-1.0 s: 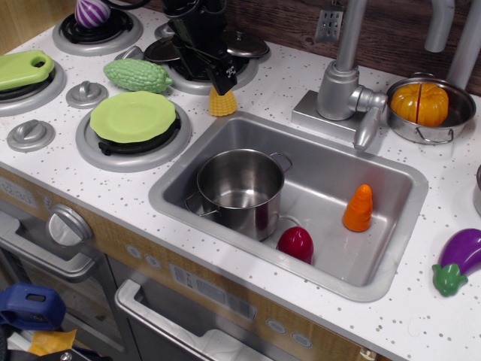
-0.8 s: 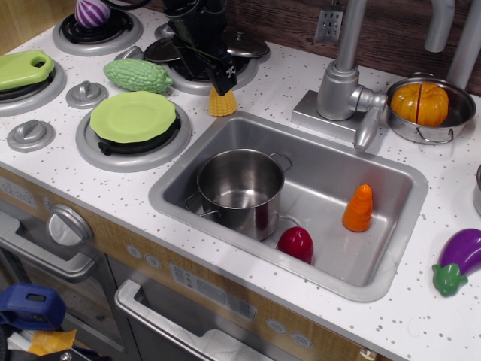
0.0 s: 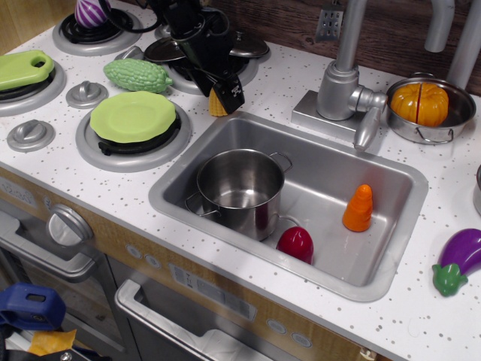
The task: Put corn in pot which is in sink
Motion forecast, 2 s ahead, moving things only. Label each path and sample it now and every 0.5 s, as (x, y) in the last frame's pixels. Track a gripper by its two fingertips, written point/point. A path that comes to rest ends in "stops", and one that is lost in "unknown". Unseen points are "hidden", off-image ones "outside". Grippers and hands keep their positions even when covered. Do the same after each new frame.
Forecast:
yellow toy corn: (222, 101) (222, 101) (225, 95) (231, 119) (234, 139)
black robot gripper: (207, 96)/(231, 114) (210, 98)/(228, 112) (212, 93)/(232, 105) (214, 120)/(242, 129) (215, 142)/(247, 151)

